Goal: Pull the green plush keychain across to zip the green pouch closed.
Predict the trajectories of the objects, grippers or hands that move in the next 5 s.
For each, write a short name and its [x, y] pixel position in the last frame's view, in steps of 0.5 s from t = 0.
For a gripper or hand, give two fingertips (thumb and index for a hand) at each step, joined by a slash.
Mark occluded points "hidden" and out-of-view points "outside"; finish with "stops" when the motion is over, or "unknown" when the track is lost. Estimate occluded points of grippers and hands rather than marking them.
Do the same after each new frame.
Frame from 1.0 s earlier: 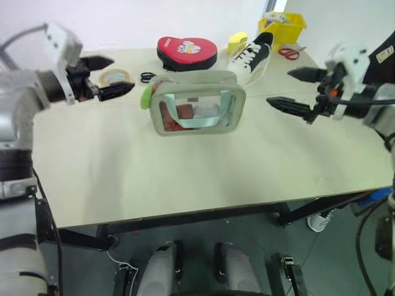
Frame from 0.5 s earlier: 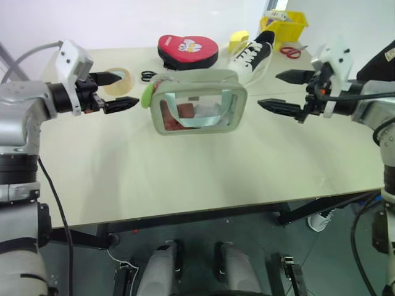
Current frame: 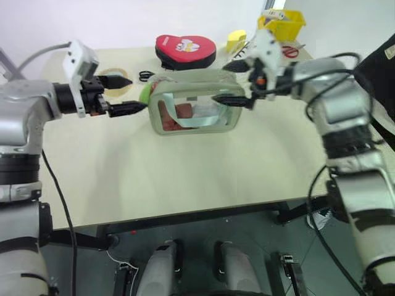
green pouch: [196, 102] [193, 104] [186, 108] [187, 113] [188, 115] [187, 120] stops
green plush keychain: [146, 93] [143, 99] [136, 104] [136, 107] [136, 110] [133, 120] [133, 120] [135, 121] [135, 118] [143, 113] [178, 92]
left gripper: [133, 82]/[148, 105] [156, 96]/[169, 123] [149, 88]/[162, 115] [152, 87]/[165, 114] [155, 87]/[169, 115] [156, 86]/[170, 114] [156, 86]/[170, 114] [131, 83]/[148, 110] [131, 106]/[138, 119] [138, 117]/[140, 121] [172, 97]/[173, 102]
right gripper: [222, 67]/[211, 98] [201, 89]/[197, 100] [197, 97]/[191, 105] [199, 106]/[193, 115] [200, 105]/[194, 115] [200, 105]/[194, 116] [196, 100]/[193, 115] [237, 96]/[233, 126] [234, 103]/[230, 118] [231, 107]/[228, 113] [230, 107]/[226, 113]
human hand: outside outside [374, 67]/[364, 66] [352, 86]/[347, 89] [347, 87]/[342, 90] [344, 88]/[340, 91] [349, 94]/[344, 96] outside outside outside [355, 84]/[351, 88]

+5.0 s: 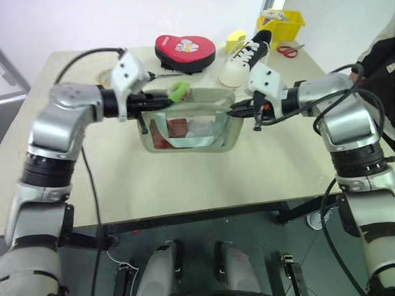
green pouch: [190, 120] [191, 120] [191, 121] [192, 121] [194, 121] [195, 121] [196, 120] [199, 119] [199, 120] [200, 119] [202, 118]
green plush keychain: [178, 92] [176, 92] [175, 93] [176, 94] [179, 93] [190, 85] [189, 87] [191, 88] [192, 89] [224, 90] [275, 92]
left gripper: [172, 97]/[173, 102] [157, 99]/[165, 118] [147, 113]/[153, 126] [152, 116]/[155, 120] [154, 115]/[157, 119] [155, 115]/[158, 119] [157, 113]/[159, 117] [159, 112]/[162, 116] stops
right gripper: [230, 107]/[226, 113] [230, 106]/[227, 112] [231, 106]/[228, 114] [217, 98]/[213, 113] [184, 78]/[178, 106] [189, 81]/[187, 90] [245, 86]/[244, 89] [219, 52]/[204, 74] [204, 69]/[190, 88] [233, 81]/[225, 90] [282, 88]/[280, 93]

